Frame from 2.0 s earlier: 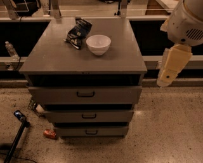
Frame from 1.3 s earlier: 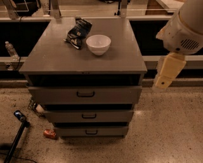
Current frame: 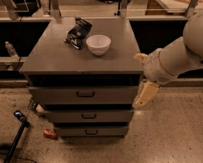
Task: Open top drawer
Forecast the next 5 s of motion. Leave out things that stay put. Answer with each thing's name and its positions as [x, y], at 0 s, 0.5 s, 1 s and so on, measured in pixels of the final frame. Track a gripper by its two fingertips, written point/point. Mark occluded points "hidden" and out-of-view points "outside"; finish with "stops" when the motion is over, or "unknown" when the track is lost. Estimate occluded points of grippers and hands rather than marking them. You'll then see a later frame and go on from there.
robot gripper with yellow fingers: [134, 57]/[136, 106] [132, 66]/[132, 112] [130, 74]/[128, 117] [126, 78]/[125, 121] [122, 81]/[121, 122] [120, 82]/[120, 121] [120, 82]/[120, 119] [121, 81]/[121, 116] [121, 81]/[121, 114] [121, 82]/[120, 110] [121, 88]/[121, 103]

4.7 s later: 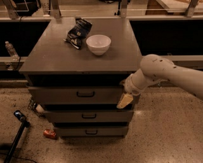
grey top drawer: [85, 93] [85, 96] [85, 99] [85, 100] stops
robot gripper with yellow fingers: [120, 83]/[119, 107] [121, 90]/[121, 100] [123, 96]/[124, 101] [124, 101]/[124, 105] [123, 102]/[123, 107] [123, 98]/[123, 103] [123, 95]/[123, 98] [122, 93]/[122, 96] [120, 94]/[121, 96] [119, 95]/[119, 97] [117, 95]/[117, 98]

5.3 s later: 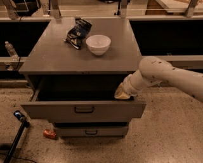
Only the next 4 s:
grey top drawer: [84, 101] [84, 103] [84, 105] [83, 108] [83, 112] stops
robot gripper with yellow fingers: [115, 95]/[116, 97] [114, 98]/[115, 101] [113, 102]/[114, 104] [114, 109]/[114, 112] [113, 114]/[114, 117] [110, 109]/[111, 111] [107, 103]/[107, 106] [111, 92]/[112, 95] [114, 82]/[115, 85]

